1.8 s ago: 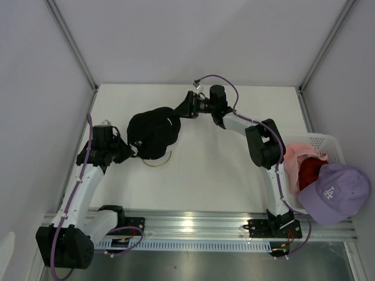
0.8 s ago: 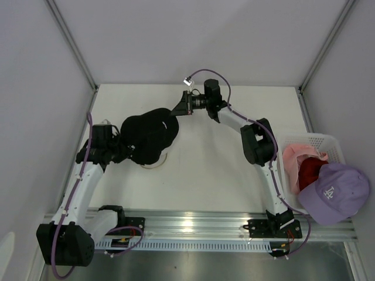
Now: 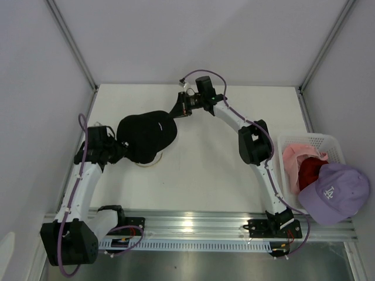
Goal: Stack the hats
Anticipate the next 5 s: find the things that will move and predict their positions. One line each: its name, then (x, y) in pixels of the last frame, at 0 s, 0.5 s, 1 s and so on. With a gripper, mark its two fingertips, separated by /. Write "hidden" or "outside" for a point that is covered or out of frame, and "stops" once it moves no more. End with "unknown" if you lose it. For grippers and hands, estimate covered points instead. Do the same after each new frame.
pink cap: (302, 165) (302, 165) (302, 165) (302, 165) (302, 165) (302, 165) (302, 165) (301, 165) (297, 137) (260, 103) (191, 102)
red cap: (315, 177) (315, 177) (315, 177) (315, 177) (315, 177) (315, 177) (315, 177) (315, 177) (309, 173) (302, 167) (302, 167)
robot's left gripper: (126, 153)/(126, 153) (112, 157)/(127, 146) (107, 151)/(120, 142) (100, 142)/(114, 133) (104, 104)/(126, 102) (112, 105)/(134, 102) (114, 114)/(135, 111) (113, 116)/(135, 113) (115, 116)/(136, 113) (129, 107)/(146, 108) (137, 92)/(152, 103)
robot's right gripper: (169, 119)/(169, 119) (170, 123)/(170, 123) (171, 125)/(171, 125) (171, 128)/(177, 130) (191, 92)/(204, 95) (299, 103)/(319, 119) (294, 149)/(308, 165) (289, 149)/(300, 162) (301, 130)/(301, 130) (262, 82)/(262, 82) (190, 91)/(190, 91)

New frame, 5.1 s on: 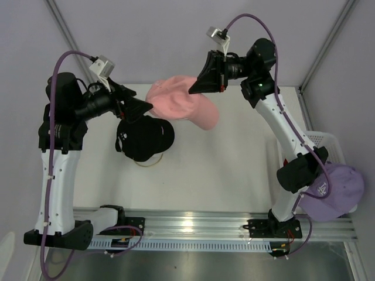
pink cap: (182, 101) (175, 104) (169, 104) (148, 102) (139, 120) (141, 122) (144, 118) (144, 120) (147, 121) (151, 127) (150, 132)
robot's left gripper: (137, 93)/(152, 104) (136, 100)/(152, 113) (146, 106)/(147, 107) (131, 86)/(132, 86) (129, 109)/(130, 108) (129, 105)/(129, 104) (136, 103)/(137, 102) (139, 105)/(139, 104) (136, 113)/(137, 112) (134, 121)/(135, 121) (121, 135)/(136, 129)
robot's right gripper: (188, 91)/(188, 91) (170, 98)/(170, 98) (170, 98)/(170, 98) (180, 76)/(183, 77) (178, 107)/(189, 110) (172, 114)/(181, 124) (167, 116)/(174, 126) (164, 119)/(170, 128) (170, 113)/(170, 113) (177, 113)/(177, 113) (175, 122)/(175, 122)

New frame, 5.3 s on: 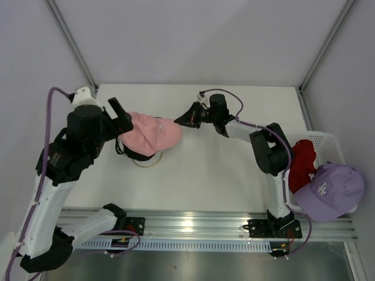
black cap: (144, 137) (144, 137) (142, 138) (142, 138) (142, 138) (141, 140) (139, 144) (138, 146) stops
pink cap: (149, 133) (147, 134) (146, 135) (146, 135) (145, 136) (145, 137) (142, 139) (138, 139) (133, 141) stops
gold wire hat stand: (144, 147) (144, 148) (143, 149) (143, 149) (143, 149) (142, 150) (141, 154) (140, 156) stops
robot's left gripper: (105, 125)/(128, 115) (103, 138)/(121, 126) (103, 132)/(114, 121) (115, 128)/(123, 121) (114, 133)/(124, 125) (119, 127)/(121, 126) (109, 128)/(109, 128) (100, 138)/(100, 138) (101, 149)/(101, 149) (96, 153)/(102, 146) (88, 141)/(101, 128)
robot's right gripper: (176, 123)/(176, 123) (173, 120)/(173, 120) (172, 116)/(172, 116) (171, 117)/(171, 117) (171, 119)/(171, 119) (171, 121)/(171, 121) (169, 121)/(169, 121) (166, 116)/(166, 116) (167, 130)/(167, 130) (171, 138)/(171, 138) (167, 104)/(172, 109)

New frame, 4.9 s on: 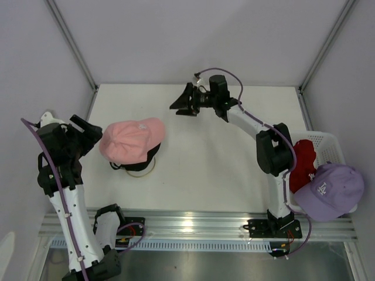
pink cap: (131, 141) (131, 141) (131, 141) (131, 140) (130, 138) (121, 113) (123, 88) (123, 91) (116, 101) (113, 98) (113, 102)
robot's left gripper: (87, 141)/(100, 128) (93, 140)/(108, 128) (95, 139)/(110, 128) (96, 139)/(110, 128) (96, 139)/(110, 128) (73, 130)/(92, 114) (81, 133)/(92, 115) (84, 132)/(88, 115) (89, 124)/(93, 112) (95, 127)/(98, 116) (100, 121)/(104, 112)
robot's right gripper: (170, 109)/(176, 114) (157, 116)/(163, 122) (159, 122)/(166, 127) (155, 125)/(157, 127) (153, 119)/(153, 119) (149, 98)/(149, 98) (156, 82)/(156, 82) (158, 82)/(158, 82) (149, 92)/(149, 92) (147, 87)/(147, 87) (145, 90)/(145, 90)

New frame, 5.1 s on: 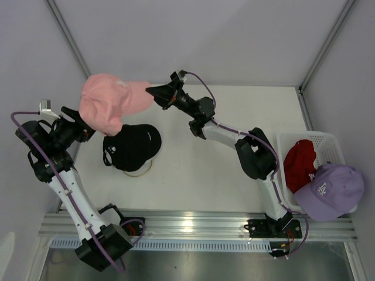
pink cap: (113, 102) (113, 107) (117, 111) (123, 130) (132, 136) (136, 143) (135, 145) (134, 146) stops
robot's left gripper: (102, 121)/(104, 113) (107, 119)/(107, 119) (94, 132)/(94, 132) (89, 147)/(89, 147) (99, 146)/(99, 146) (99, 152)/(99, 152) (102, 158)/(102, 158) (102, 158)/(102, 158) (96, 160)/(100, 156) (63, 144)/(84, 127) (87, 99)/(114, 96)
robot's right gripper: (145, 90)/(145, 90) (144, 93)/(144, 93) (150, 94)/(150, 94) (156, 122)/(156, 122) (162, 124)/(162, 124) (166, 131)/(166, 131) (163, 135)/(163, 135) (162, 137)/(162, 137) (162, 136)/(164, 138) (174, 126)/(185, 129) (253, 81)/(272, 91)

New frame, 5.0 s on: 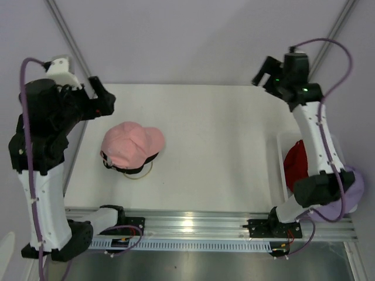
red cap: (302, 167) (302, 167) (302, 167) (302, 167) (300, 143) (276, 116) (221, 108) (192, 108) (183, 108) (173, 109) (148, 122)
purple cap: (330, 192) (330, 192) (330, 192) (330, 192) (329, 189) (322, 180) (320, 181) stops
robot's left gripper: (88, 99)/(114, 96) (121, 102)/(145, 105) (119, 109)/(143, 111) (114, 107)/(139, 110) (112, 107)/(137, 109) (122, 107)/(145, 110) (141, 101)/(161, 103) (143, 107)/(165, 105) (147, 102)/(167, 100) (158, 98)/(159, 98) (127, 125)/(127, 125)
robot's right gripper: (253, 81)/(273, 91) (300, 133)/(319, 148) (295, 152)/(307, 160) (297, 152)/(306, 158) (304, 141)/(305, 141) (289, 110)/(289, 110) (229, 99)/(229, 99) (196, 94)/(196, 94) (187, 98)/(187, 98) (185, 99)/(185, 99) (158, 105)/(158, 105)

